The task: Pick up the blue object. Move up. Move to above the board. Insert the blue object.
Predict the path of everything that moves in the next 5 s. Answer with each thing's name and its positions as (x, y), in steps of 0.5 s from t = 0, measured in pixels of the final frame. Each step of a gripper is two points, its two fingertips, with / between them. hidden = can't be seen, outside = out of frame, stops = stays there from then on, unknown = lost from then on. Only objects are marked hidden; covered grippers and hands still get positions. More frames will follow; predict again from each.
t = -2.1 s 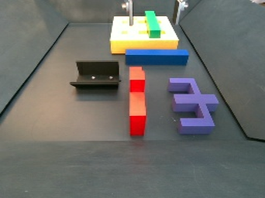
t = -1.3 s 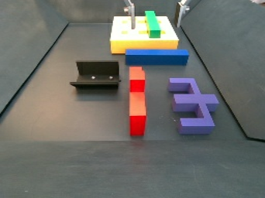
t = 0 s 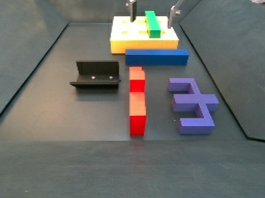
gripper: (133, 19)/(167, 26) (135, 23)/(160, 32) (141, 24)/(159, 35) (148, 27)/(159, 37) (153, 38)/(158, 49) (153, 43)/(157, 56) (154, 46)/(158, 59) (155, 51)/(159, 64) (156, 54)/(159, 62) stops

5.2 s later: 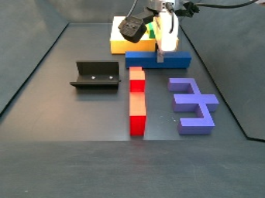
long blue bar: (158, 60) (160, 49) (161, 40) hidden hidden hidden hidden hidden hidden hidden hidden
gripper: (157, 54)/(159, 60) (158, 48)/(160, 54) (162, 24)/(164, 29) outside outside outside outside outside outside outside outside

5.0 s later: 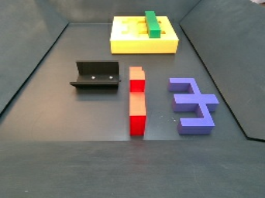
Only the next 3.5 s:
long blue bar: hidden hidden (133, 16) (135, 23) (134, 23) stops
gripper: outside outside (127, 14)/(137, 14) (130, 19)/(140, 19) (128, 19)/(137, 19) (128, 20)/(137, 19) stops

